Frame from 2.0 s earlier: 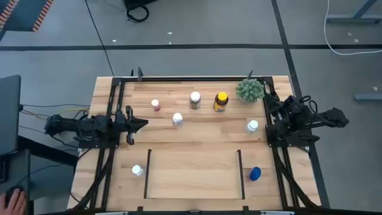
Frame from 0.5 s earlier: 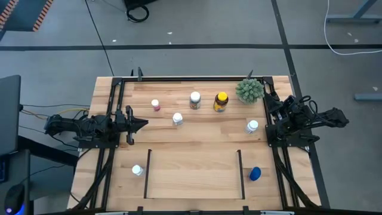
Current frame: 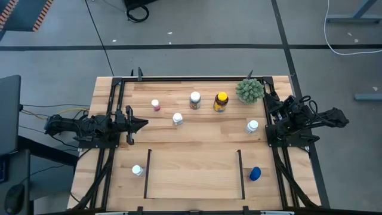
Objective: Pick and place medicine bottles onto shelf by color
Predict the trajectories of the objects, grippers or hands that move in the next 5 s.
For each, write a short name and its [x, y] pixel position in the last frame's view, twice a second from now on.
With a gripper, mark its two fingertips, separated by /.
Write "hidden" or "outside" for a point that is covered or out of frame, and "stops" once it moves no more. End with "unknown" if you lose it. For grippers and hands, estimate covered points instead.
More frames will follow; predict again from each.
robot's left gripper: [148, 121]/[148, 122] [148, 119]/[148, 121] [137, 107]/[137, 108] [123, 90]/[123, 92] [110, 73]/[109, 74] [108, 72]/[107, 73] [107, 71]/[106, 72] [119, 74]/[119, 76] [155, 78]/[156, 83] [159, 90]/[163, 98] [159, 97]/[163, 104]
robot's right gripper: [264, 93]/[264, 93] [265, 93]/[264, 93] [273, 87]/[273, 87] [264, 73]/[264, 72] [228, 56]/[228, 56] [202, 62]/[202, 62] [202, 57]/[202, 57] [213, 80]/[214, 79] [229, 100]/[238, 95] [240, 117]/[250, 112] [245, 122]/[256, 119]

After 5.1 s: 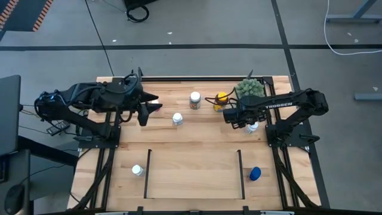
white medicine bottle: [252, 127] [252, 127] [251, 126] [249, 126] [238, 125] [221, 137] [214, 156] [215, 159] [216, 162] [218, 158] hidden
robot's left gripper: [159, 98]/[163, 105] [157, 104]/[160, 112] [156, 107]/[159, 115] stops
robot's right gripper: [246, 123]/[257, 120] [248, 123]/[259, 123] [247, 125]/[258, 125] [248, 125]/[256, 125] [238, 121]/[246, 118] [225, 134]/[232, 129] [216, 158]/[221, 149] [216, 156]/[216, 145] [220, 159]/[215, 148] [222, 159]/[218, 149] [223, 163]/[221, 150]

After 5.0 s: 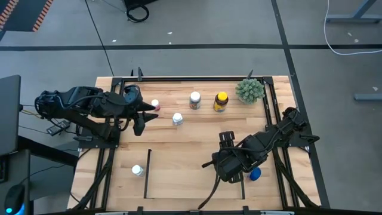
robot's left gripper: [156, 108]/[159, 115] [155, 108]/[158, 116] [155, 108]/[158, 116] [155, 108]/[158, 116] [155, 108]/[158, 116] [155, 108]/[158, 116] [155, 109]/[159, 115] [155, 109]/[158, 115] [155, 109]/[158, 116] [155, 109]/[158, 116] [164, 123]/[165, 131]
robot's right gripper: [223, 163]/[221, 150] [224, 167]/[222, 153] [216, 159]/[215, 145] [190, 140]/[189, 125] [171, 103]/[175, 91] [199, 103]/[204, 94] [214, 99]/[221, 93] [216, 101]/[225, 93] [207, 115]/[215, 106] [210, 153]/[212, 138] [210, 153]/[216, 139]

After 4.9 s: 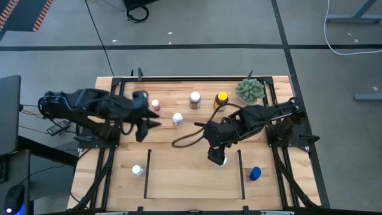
robot's left gripper: [160, 118]/[162, 126] [188, 145]/[189, 153] [209, 158]/[209, 167] [213, 162]/[213, 170] [216, 158]/[216, 166] [220, 156]/[220, 164] [214, 157]/[214, 165] [194, 140]/[194, 148] [172, 118]/[173, 126] [166, 117]/[167, 125] [166, 117]/[167, 125]
robot's right gripper: [209, 153]/[214, 139] [209, 139]/[219, 129] [211, 135]/[220, 124] [213, 138]/[222, 126] [213, 137]/[222, 126] [213, 137]/[222, 126] [212, 134]/[221, 123] [207, 112]/[218, 104] [217, 102]/[227, 94] stops

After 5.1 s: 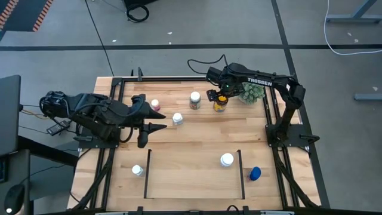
amber bottle with yellow cap: [221, 102] [221, 102] [223, 103] [217, 109] [209, 130] [211, 152] [220, 168] [229, 182] [235, 182] stops
robot's left gripper: [166, 117]/[167, 126] [166, 117]/[167, 126] [166, 117]/[167, 126] [166, 117]/[167, 126] [166, 117]/[167, 126] [166, 115]/[168, 124] [166, 115]/[168, 123] [182, 129]/[183, 138] [197, 138]/[198, 146] stops
robot's right gripper: [217, 100]/[229, 97] [216, 98]/[227, 96] [220, 99]/[228, 97] [216, 104]/[223, 100] [210, 128]/[216, 121] [206, 150]/[207, 140] [221, 173]/[217, 161] [240, 183]/[233, 171] [244, 181]/[238, 168] [243, 182]/[237, 169] [240, 185]/[235, 171]

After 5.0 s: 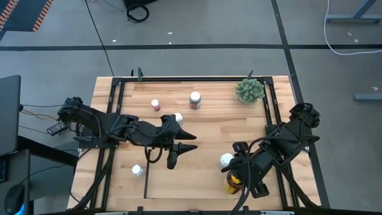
amber bottle with yellow cap: [235, 182] [230, 186] [228, 182] [228, 183] [229, 184] [229, 186] [233, 192] [233, 192] [232, 191] hidden hidden
robot's left gripper: [197, 138]/[197, 147] [197, 138]/[197, 147] [195, 142]/[196, 151] [195, 143]/[195, 152] [194, 145]/[195, 154] stops
robot's right gripper: [240, 185]/[235, 171] [236, 188]/[230, 175] [232, 189]/[227, 176] [234, 189]/[228, 176] [234, 190]/[228, 175] [237, 195]/[233, 178] [238, 196]/[239, 179] [243, 204]/[240, 186] [236, 201]/[234, 184] [235, 197]/[233, 181] [227, 190]/[226, 176]

